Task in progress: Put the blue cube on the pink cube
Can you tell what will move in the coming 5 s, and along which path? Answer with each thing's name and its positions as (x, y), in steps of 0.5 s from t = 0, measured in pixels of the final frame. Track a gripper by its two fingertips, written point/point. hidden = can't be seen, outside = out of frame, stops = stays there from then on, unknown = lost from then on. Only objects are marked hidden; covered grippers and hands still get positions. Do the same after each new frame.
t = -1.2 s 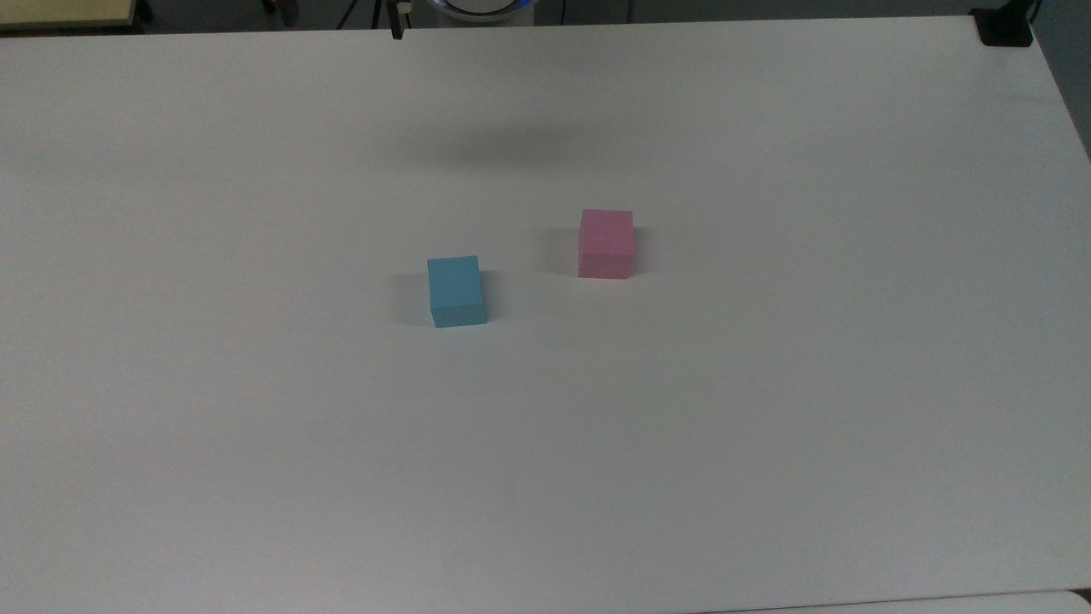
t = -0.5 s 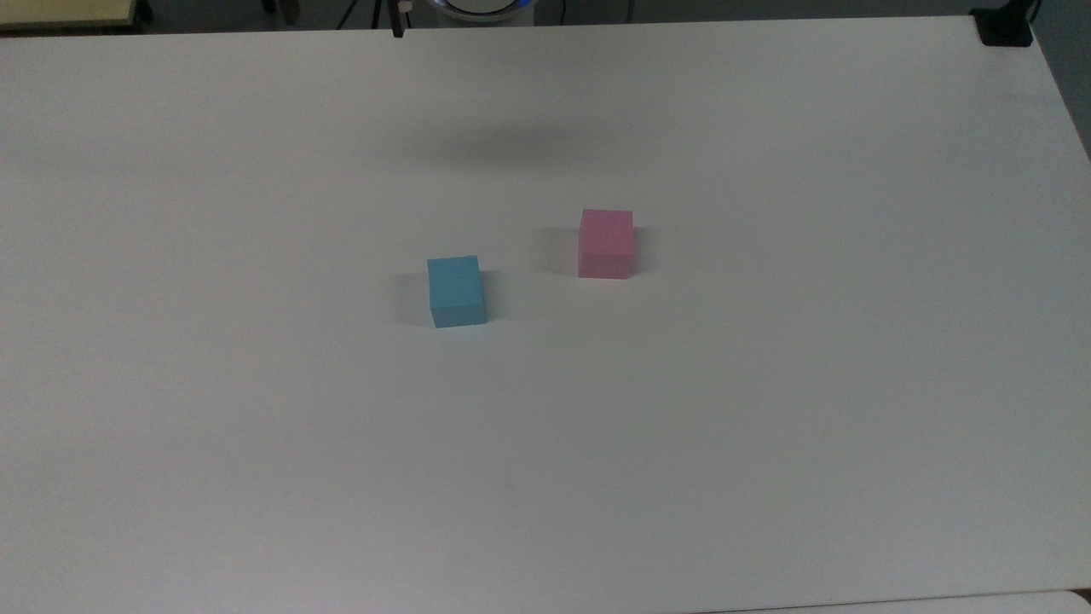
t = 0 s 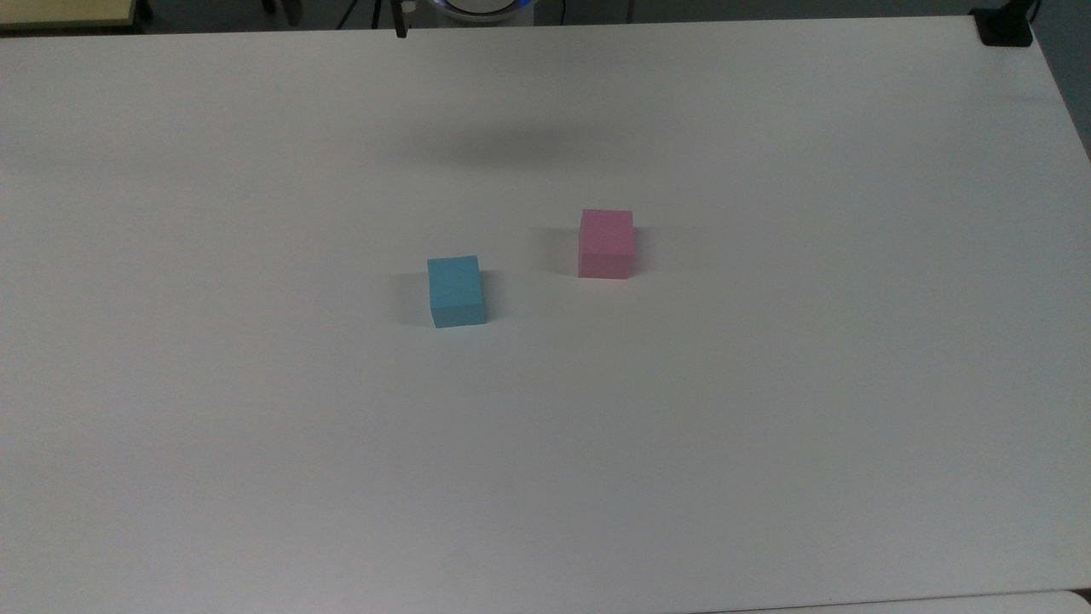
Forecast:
blue cube: (457, 292) (457, 292) (457, 292) (457, 292) (457, 292) (457, 292) (457, 292) (457, 292) (457, 292) (454, 281) (509, 232)
black two-finger gripper: (293, 24)/(401, 36) (298, 24)/(406, 36) (299, 26)/(408, 38) (304, 72)/(411, 78) (358, 168)/(458, 164) (408, 240)/(497, 231) (422, 271)/(506, 263) (423, 283)/(505, 278) (422, 291)/(494, 288) (425, 287)/(482, 289) (480, 233)/(538, 238)

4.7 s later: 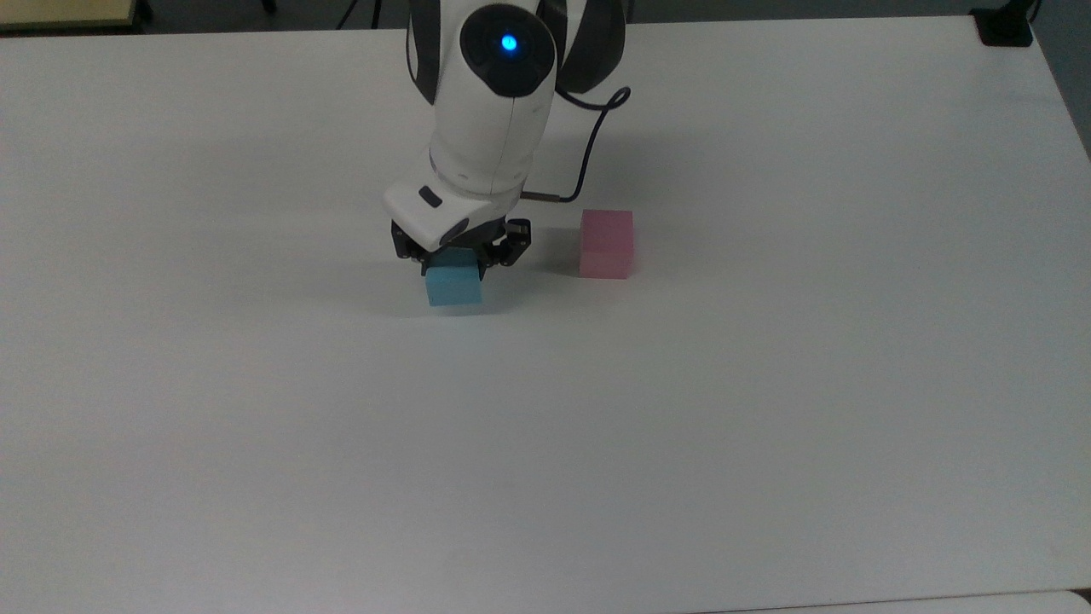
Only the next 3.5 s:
blue cube: (452, 269) (540, 210) (594, 187) (610, 197) (615, 210) stops
black two-finger gripper: (423, 273)/(481, 276) (511, 211)/(569, 217) (564, 186)/(622, 194) (577, 196)/(638, 208) (570, 200)/(652, 217) (514, 133)/(603, 160) (407, 32)/(506, 63) outside

